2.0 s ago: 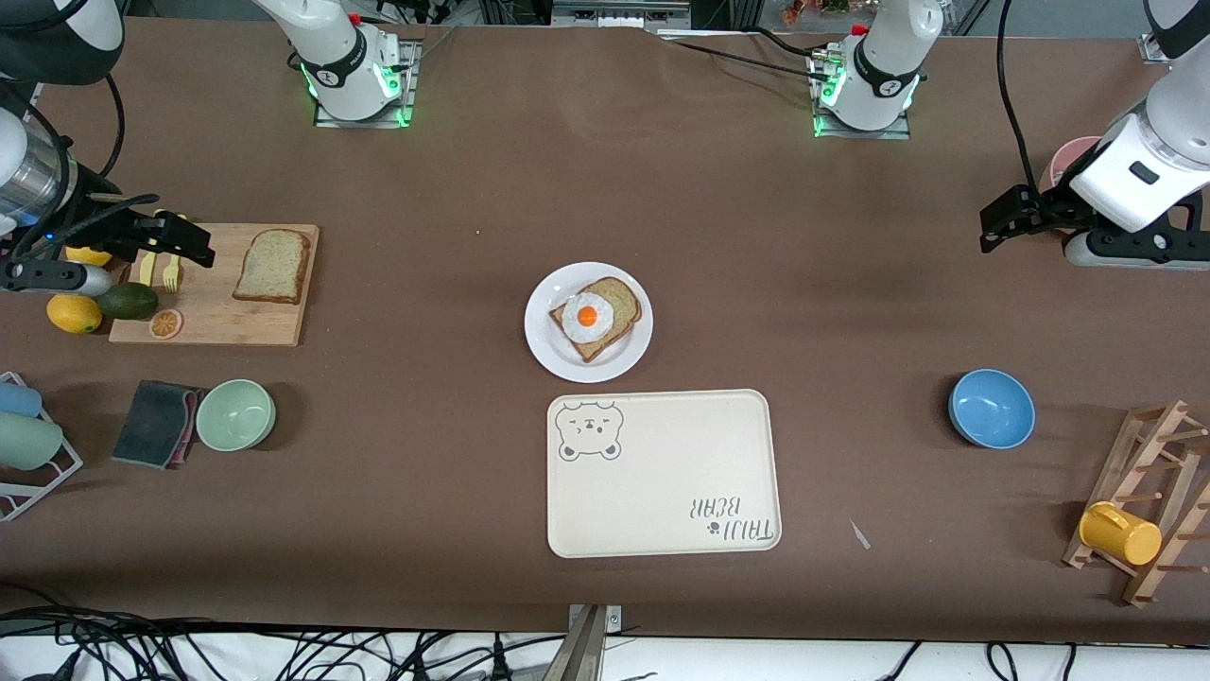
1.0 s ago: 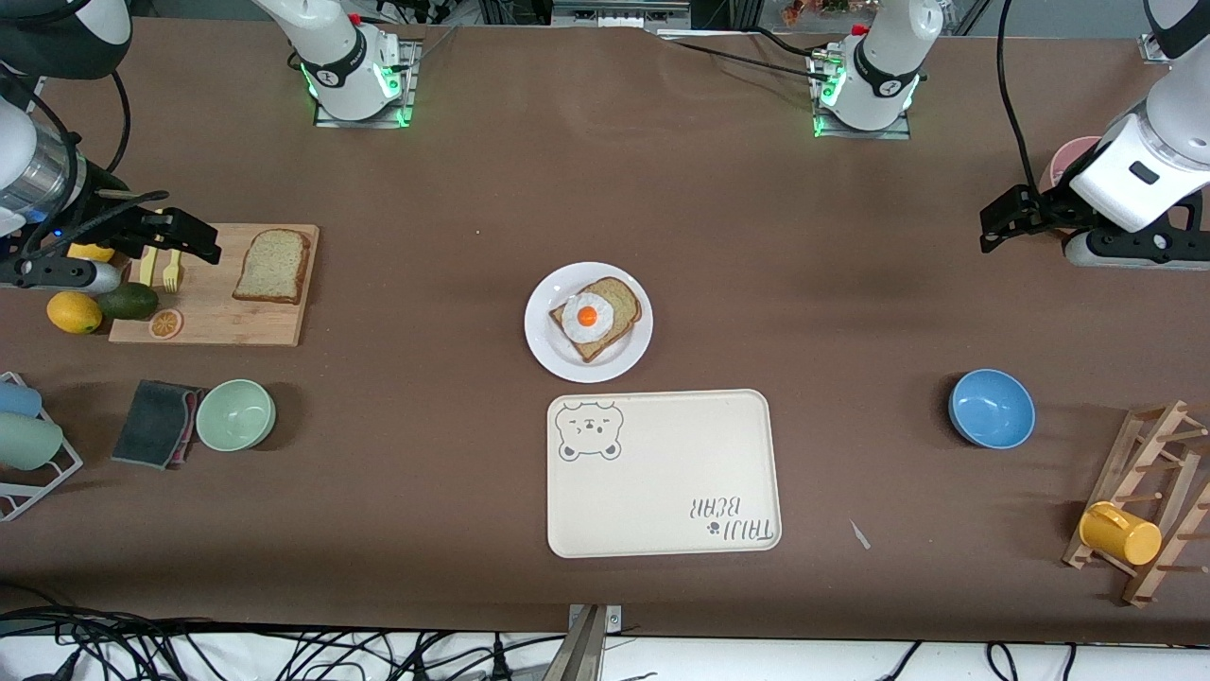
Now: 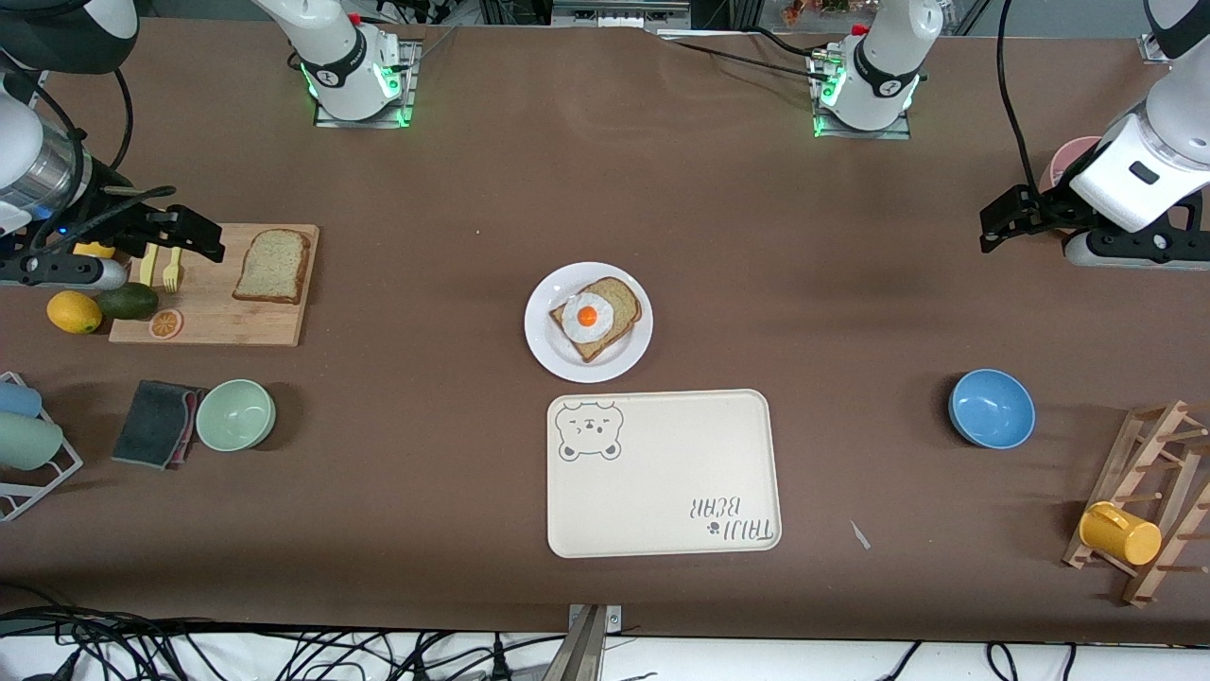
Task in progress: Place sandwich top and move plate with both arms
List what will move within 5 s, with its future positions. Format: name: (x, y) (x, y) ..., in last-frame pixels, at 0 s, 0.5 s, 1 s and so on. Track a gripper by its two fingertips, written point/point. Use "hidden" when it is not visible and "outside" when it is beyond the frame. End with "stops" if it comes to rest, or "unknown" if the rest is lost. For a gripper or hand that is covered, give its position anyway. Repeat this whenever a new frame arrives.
robot's right gripper: (147, 251)/(219, 256) (147, 251)/(218, 255) (177, 265)/(244, 269) (229, 266)/(287, 272) (242, 257)/(295, 262) (267, 262)/(311, 269) (275, 267)/(311, 273) (280, 266)/(305, 270) (280, 266)/(305, 270) (289, 268)/(297, 270) (281, 265)/(283, 265)

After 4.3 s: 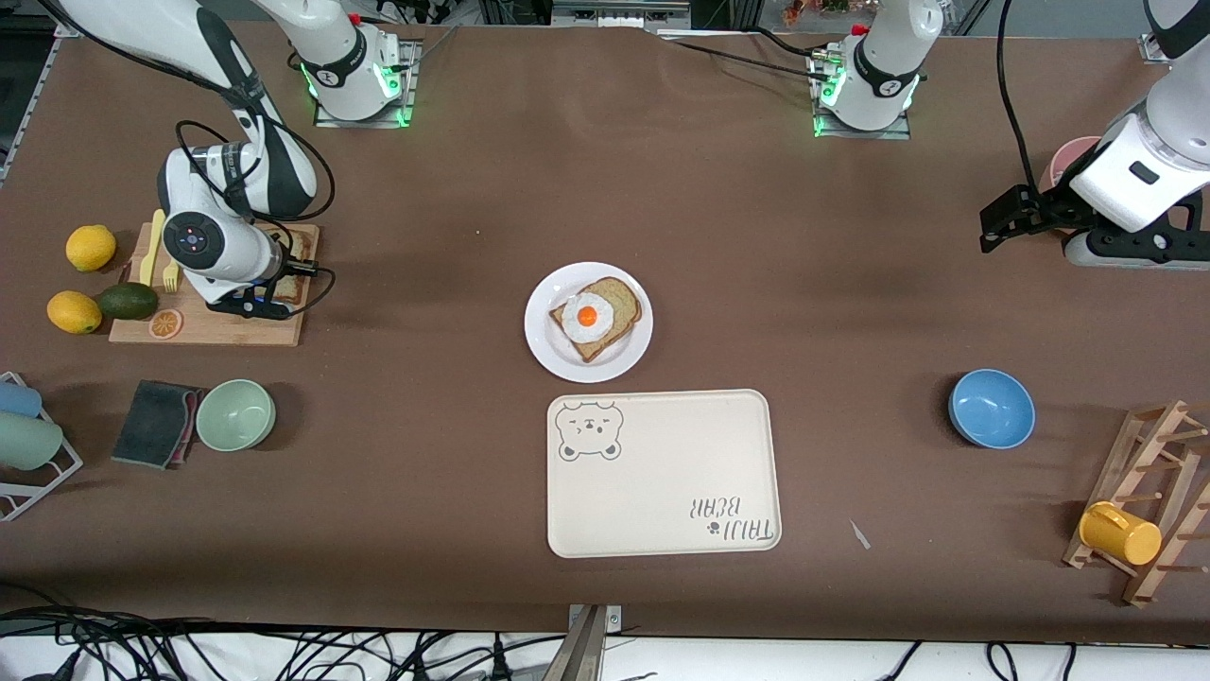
plain bread slice: (272, 267) hidden hidden hidden hidden hidden (561, 313) (582, 316) stops
robot's right gripper: (285, 267)/(301, 270) (286, 267)/(293, 267) (276, 266)/(279, 266) (312, 271)/(315, 271) (427, 269)/(429, 269) (539, 289)/(541, 290) (565, 326)/(567, 328) (591, 324)/(592, 325) (593, 322)/(594, 324) (596, 317)/(597, 318) (584, 314)/(601, 332)

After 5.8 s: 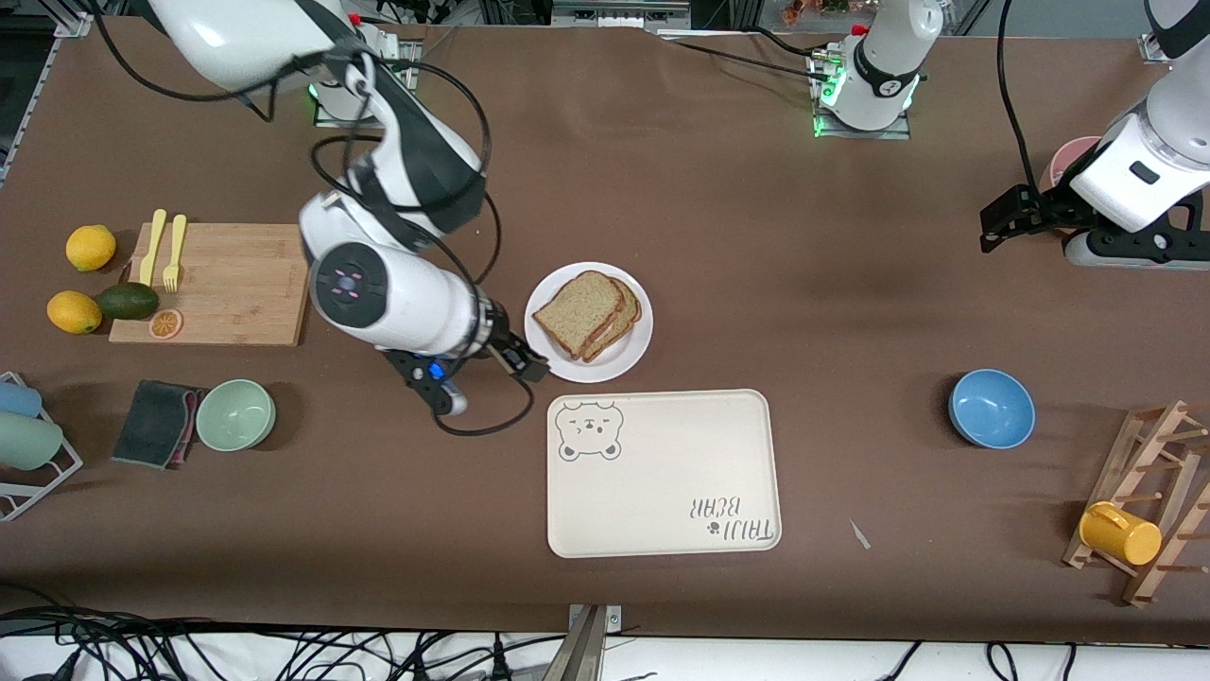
robot's left gripper: (985, 245)/(1060, 248) (957, 244)/(1026, 250) (873, 247)/(933, 259) (765, 293)/(812, 303) (697, 333)/(735, 342) (656, 340)/(682, 352) (639, 335)/(658, 348) (632, 337)/(647, 349) (633, 339)/(641, 347) stops
robot's right gripper: (498, 321)/(539, 362) (416, 325)/(462, 363) (287, 303)/(344, 329) (213, 290)/(271, 310) (173, 265)/(239, 271) (150, 254)/(219, 259) (134, 225)/(205, 230) stops

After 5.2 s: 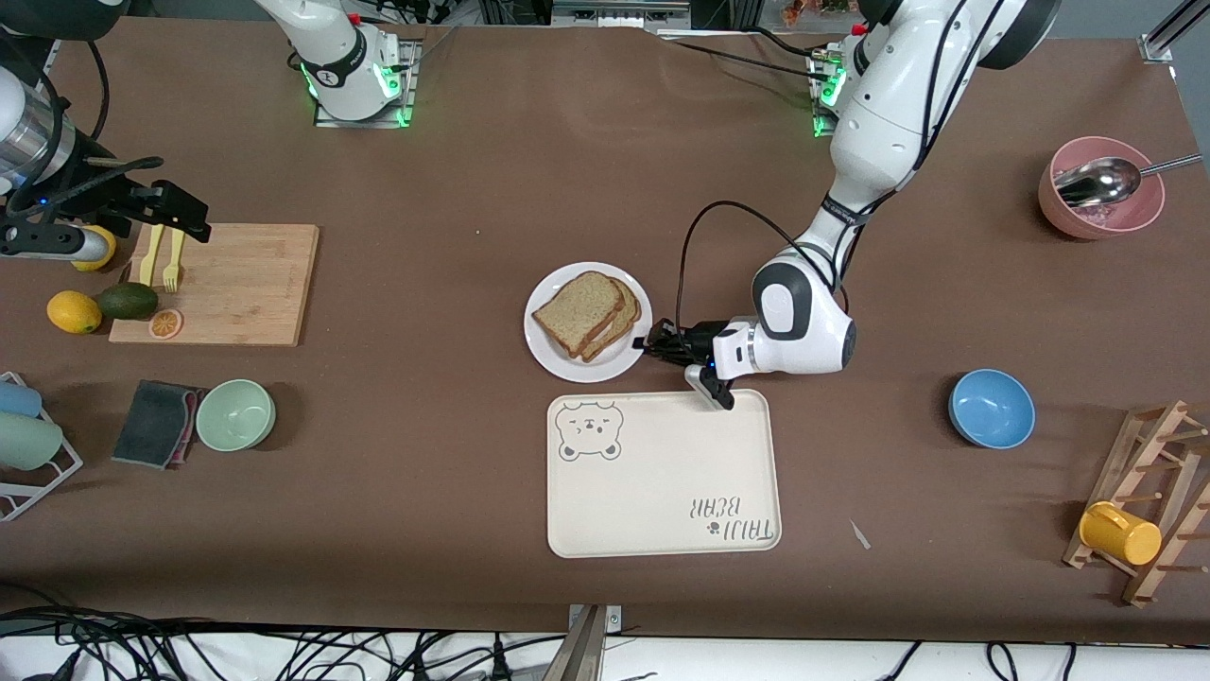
plain bread slice: (579, 312) (575, 321) (584, 337) (617, 390) (671, 451) (670, 459) (657, 457) stops
white plate: (588, 322) (587, 332) (595, 348) (629, 400) (683, 460) (683, 469) (669, 465) stops
bread slice with fried egg: (596, 318) (594, 327) (602, 342) (636, 392) (686, 453) (685, 460) (673, 457) stops
robot's left gripper: (634, 344)/(635, 345) (634, 349)/(635, 350) (646, 364)/(647, 365) (688, 414)/(688, 415) (742, 466)/(743, 467) (743, 476)/(743, 476) (723, 468)/(724, 469) (721, 470)/(722, 470) (715, 466)/(724, 474) (714, 461)/(729, 474) (740, 464)/(759, 477)

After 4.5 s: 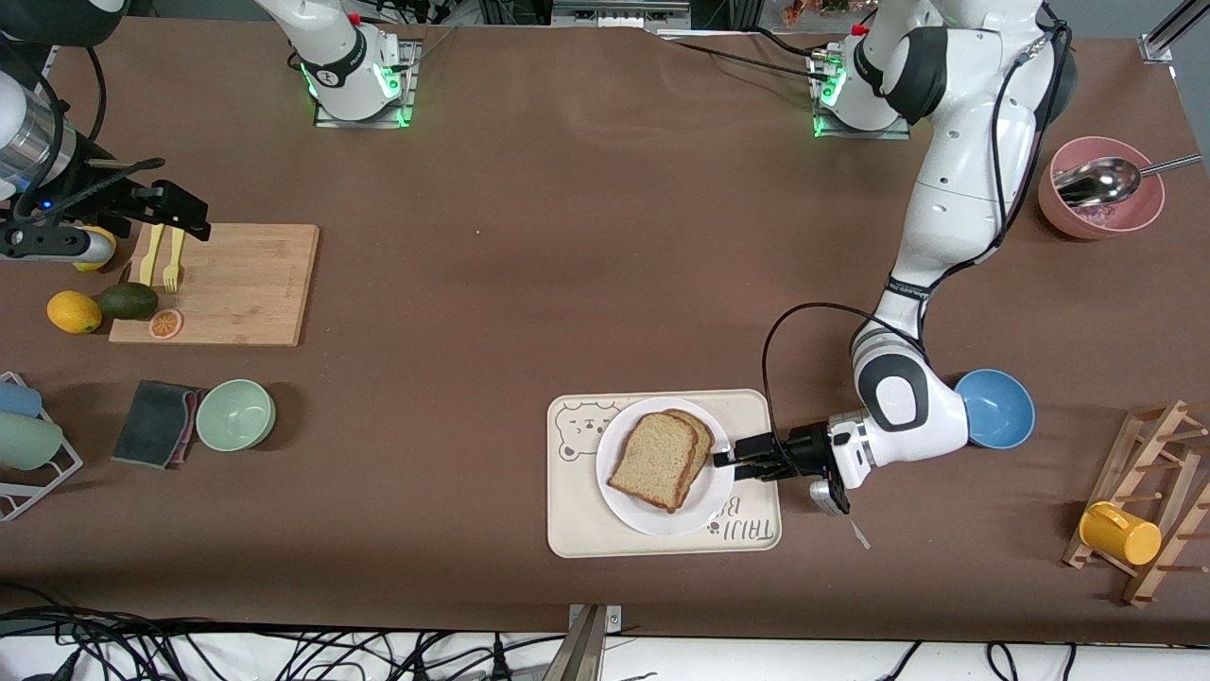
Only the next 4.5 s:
robot's left gripper: (715, 461)/(730, 474) (743, 465)/(764, 477) (794, 441)/(830, 462) (847, 378)/(903, 401) (901, 312)/(969, 337) (971, 281)/(1046, 292) (982, 239)/(1054, 245) (970, 238)/(1045, 241) stops

